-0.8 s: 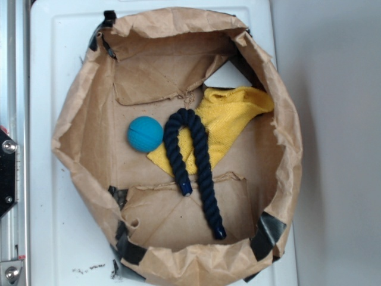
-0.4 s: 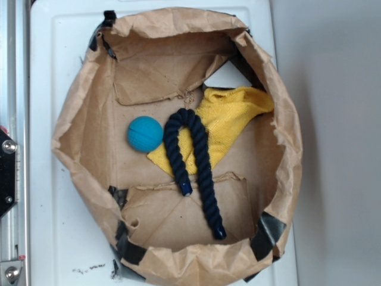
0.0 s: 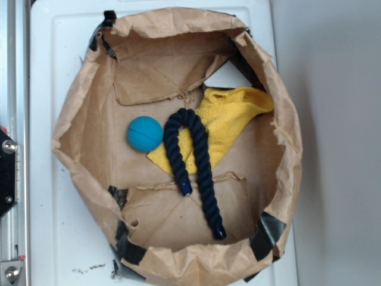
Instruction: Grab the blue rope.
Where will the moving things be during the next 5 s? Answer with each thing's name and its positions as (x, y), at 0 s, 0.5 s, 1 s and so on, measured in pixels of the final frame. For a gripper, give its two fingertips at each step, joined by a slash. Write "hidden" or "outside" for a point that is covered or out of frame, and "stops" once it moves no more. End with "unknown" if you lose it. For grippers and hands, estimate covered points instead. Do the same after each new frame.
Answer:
black robot gripper: outside outside (173, 128)/(199, 80) (195, 141)/(218, 94) (173, 162)/(195, 116) (153, 179)/(173, 134) (141, 179)/(162, 134) (132, 181)/(153, 136) (173, 174)/(191, 133) (195, 171)/(212, 138) (197, 174)/(213, 150)

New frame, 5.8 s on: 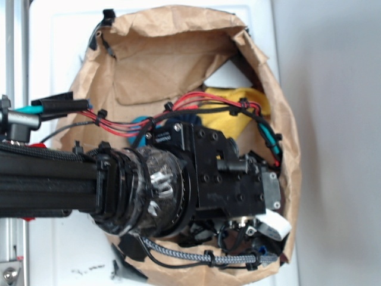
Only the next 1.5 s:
black robot gripper: (201, 179)/(214, 170) (186, 160)/(197, 153) (170, 140)/(180, 136) (158, 125)/(167, 122)

